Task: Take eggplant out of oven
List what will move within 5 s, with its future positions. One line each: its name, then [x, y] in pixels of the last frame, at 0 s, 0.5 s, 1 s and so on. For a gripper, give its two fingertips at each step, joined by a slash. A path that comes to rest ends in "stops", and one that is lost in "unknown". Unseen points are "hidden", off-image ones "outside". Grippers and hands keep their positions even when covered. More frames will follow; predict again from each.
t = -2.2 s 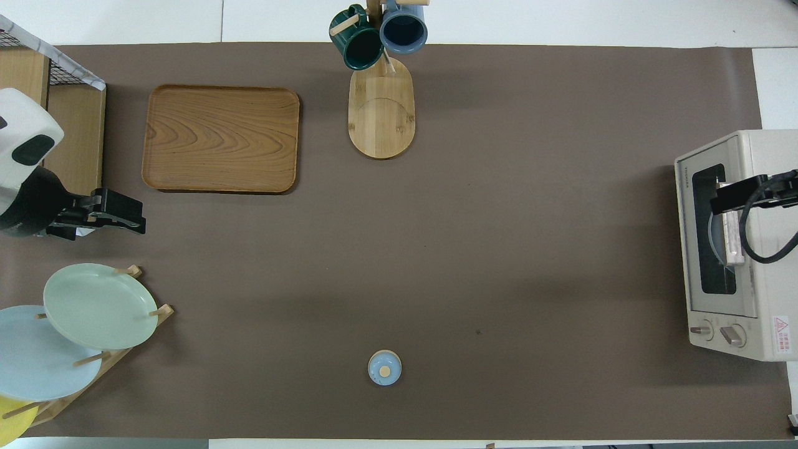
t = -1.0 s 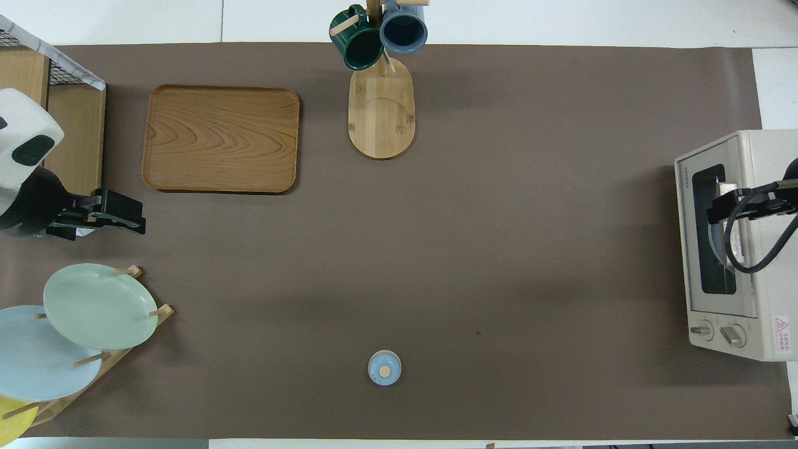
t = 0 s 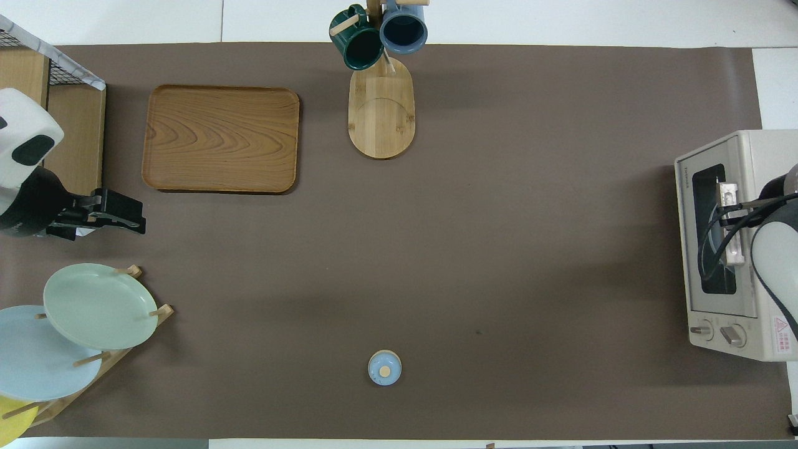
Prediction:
toaster oven door: [717, 228] [717, 228] [714, 228] [690, 230] [666, 232] [650, 234] stops
robot's right gripper: [730, 223]/[729, 223] [729, 230]/[728, 230] [722, 230]/[722, 230] [676, 230]/[676, 231] [627, 232]/[626, 232] [599, 235]/[599, 235] [593, 235]/[592, 236] [587, 228]/[567, 229] [659, 228]/[632, 230] [665, 239]/[644, 241] [654, 237]/[653, 237]

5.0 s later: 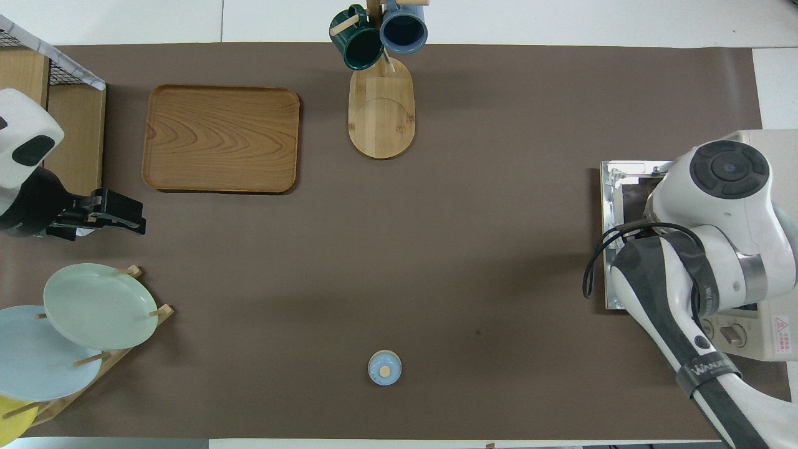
toaster oven door: [646, 234] [646, 234] [646, 234] [646, 234] [646, 234] [646, 234] [646, 234] [646, 234] [646, 234] [682, 231] [712, 228]
light blue plate: hidden [554, 232] [477, 243] [409, 255] stops
dark purple eggplant: hidden [557, 224] [482, 238] [418, 249] hidden [390, 253] [390, 253] [390, 253] hidden hidden [393, 253]
robot's left gripper: [137, 224]/[71, 231] [137, 224]/[71, 231] [137, 224]/[71, 231] [137, 224]/[71, 231] [137, 224]/[71, 231] [166, 218]/[102, 222] [336, 241]/[281, 245] [410, 245]/[363, 250] [419, 251]/[376, 255] [417, 251]/[376, 254] [413, 255]/[383, 257]
robot's right gripper: [651, 236]/[650, 236] [544, 240]/[543, 240] [398, 248]/[397, 248] [363, 253]/[358, 253] [391, 245]/[372, 244] [526, 219]/[525, 219] [571, 238]/[571, 238] [592, 241]/[591, 241] [598, 240]/[597, 240] [664, 232]/[663, 232] [732, 239]/[732, 239]

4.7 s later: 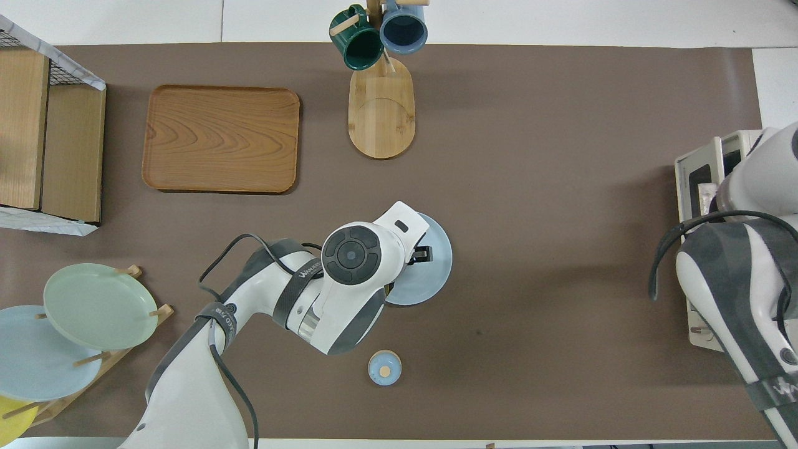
dark purple eggplant: hidden [393, 253] [373, 230] [279, 173] [221, 134] [219, 134] [212, 137] stops
robot's left gripper: [416, 252]/[376, 256] [407, 255]/[390, 256] [383, 227]/[365, 229] [264, 162]/[247, 165] [234, 134]/[218, 137] [229, 134]/[213, 135] [228, 124]/[187, 127] [172, 136]/[120, 139] [113, 207]/[48, 209] [126, 226]/[62, 229] [122, 221]/[56, 223]
robot's right gripper: [707, 231]/[707, 231] [730, 239]/[730, 239] [750, 211]/[726, 214] [779, 215]/[713, 223] [779, 216]/[713, 224] [788, 217]/[721, 223] stops

